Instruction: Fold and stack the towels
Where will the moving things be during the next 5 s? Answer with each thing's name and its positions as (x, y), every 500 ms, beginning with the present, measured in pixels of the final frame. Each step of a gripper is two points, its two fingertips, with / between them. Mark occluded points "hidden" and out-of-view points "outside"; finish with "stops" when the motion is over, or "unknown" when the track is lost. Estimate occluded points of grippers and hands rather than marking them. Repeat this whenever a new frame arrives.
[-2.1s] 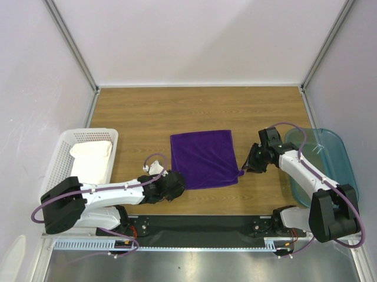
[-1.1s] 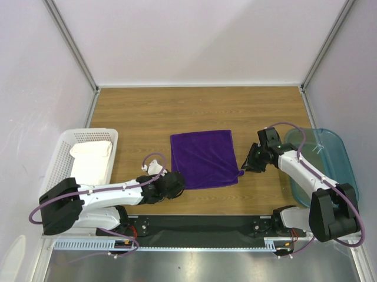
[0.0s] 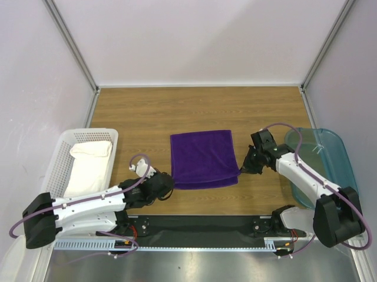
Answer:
purple towel: (204, 160) (204, 160) (205, 164) (206, 164) (206, 164) (205, 162) (204, 157) (206, 151) stops
robot's left gripper: (172, 181)/(172, 181) (168, 184)/(168, 184) (168, 190)/(169, 189) (159, 167)/(172, 161) (179, 135)/(185, 135) (178, 137)/(180, 137) (179, 125)/(181, 125) (169, 120)/(184, 117) (165, 162)/(179, 155) (172, 173)/(183, 166) (175, 170)/(181, 167)
robot's right gripper: (241, 171)/(241, 171) (240, 177)/(240, 177) (241, 188)/(242, 189) (229, 159)/(238, 163) (231, 139)/(235, 140) (231, 136)/(232, 136) (231, 125)/(232, 126) (227, 112)/(234, 116) (232, 135)/(244, 142) (237, 147)/(250, 154) (237, 154)/(250, 162)

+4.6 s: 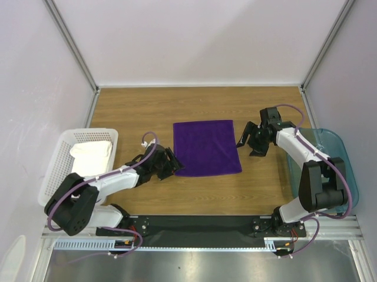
purple towel: (206, 149) (206, 149) (206, 148) (206, 148) (205, 144) (204, 138) (205, 133) (205, 134) (206, 145) (203, 153) (203, 153)
robot's left gripper: (173, 173)/(183, 166) (176, 170)/(180, 168) (178, 169)/(178, 169) (180, 167)/(180, 167) (177, 165)/(177, 165) (175, 151)/(175, 151) (176, 137)/(176, 137) (176, 139)/(176, 139) (175, 167)/(175, 167) (161, 159)/(179, 154) (165, 124)/(180, 120)
robot's right gripper: (237, 147)/(250, 154) (237, 156)/(249, 164) (235, 166)/(246, 173) (232, 166)/(237, 170) (237, 161)/(237, 161) (236, 147)/(236, 147) (234, 134)/(234, 134) (234, 137)/(235, 137) (238, 168)/(239, 168) (231, 154)/(245, 159) (232, 124)/(242, 130)

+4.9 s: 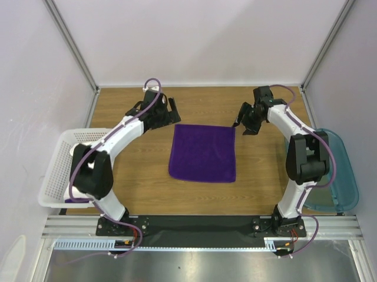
purple towel: (203, 153) (203, 153) (203, 153) (203, 153) (201, 152) (201, 150) (201, 157) (200, 161) (199, 162) stops
robot's left gripper: (163, 125)/(180, 119) (171, 128)/(183, 124) (174, 126)/(184, 123) (179, 125)/(179, 125) (178, 122)/(178, 122) (174, 124)/(174, 124) (171, 138)/(171, 138) (171, 157)/(171, 157) (166, 158)/(166, 158) (155, 163)/(171, 163) (166, 160)/(168, 159)
robot's right gripper: (232, 127)/(243, 134) (231, 123)/(239, 128) (232, 126)/(236, 129) (233, 126)/(233, 126) (232, 124)/(232, 124) (234, 122)/(234, 122) (236, 142)/(236, 142) (238, 159)/(238, 159) (237, 160)/(237, 160) (234, 160)/(242, 164) (224, 152)/(228, 154)

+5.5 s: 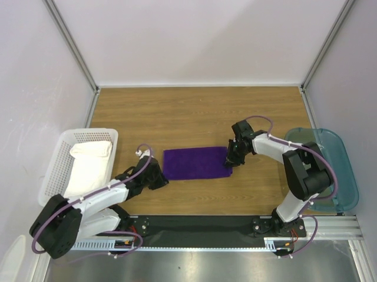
purple towel: (197, 163) (197, 163) (197, 163) (197, 162) (192, 152) (174, 125) (135, 111) (120, 114) (102, 127) (96, 142) (93, 151)
robot's left gripper: (167, 182)/(167, 182) (159, 170)/(173, 167) (153, 166)/(170, 164) (165, 162)/(174, 161) (172, 145)/(172, 145) (150, 117)/(151, 117) (112, 123)/(112, 123) (97, 111)/(97, 111) (82, 119)/(82, 118) (81, 147)/(81, 147) (69, 168)/(69, 168)
robot's right gripper: (224, 166)/(225, 166) (220, 155)/(227, 157) (226, 134)/(238, 138) (233, 137)/(245, 142) (229, 134)/(240, 141) (226, 125)/(237, 132) (221, 120)/(232, 127) (217, 121)/(228, 128) (220, 124)/(231, 130) (231, 116)/(243, 121) (237, 114)/(249, 118)

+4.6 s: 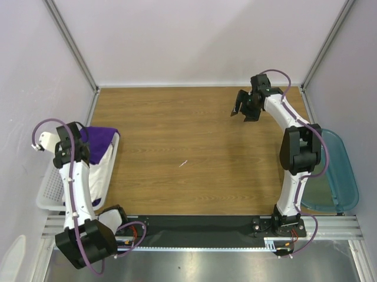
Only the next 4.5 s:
purple towel: (96, 145) (92, 153) (90, 162) (89, 171) stops
robot's left gripper: (80, 154)/(80, 153) (69, 171)/(69, 171) (71, 186)/(72, 185) (67, 199)/(70, 186) (54, 189)/(62, 165) (71, 122)/(94, 114) (110, 133)/(131, 130) (107, 148)/(128, 145) stops
robot's right gripper: (232, 115)/(245, 120) (237, 113)/(249, 118) (236, 113)/(249, 118) (236, 113)/(249, 118) (239, 104)/(253, 110) (258, 82)/(277, 86) (262, 122)/(280, 129) (267, 134)/(285, 143) (269, 136)/(287, 146) (270, 137)/(287, 146)

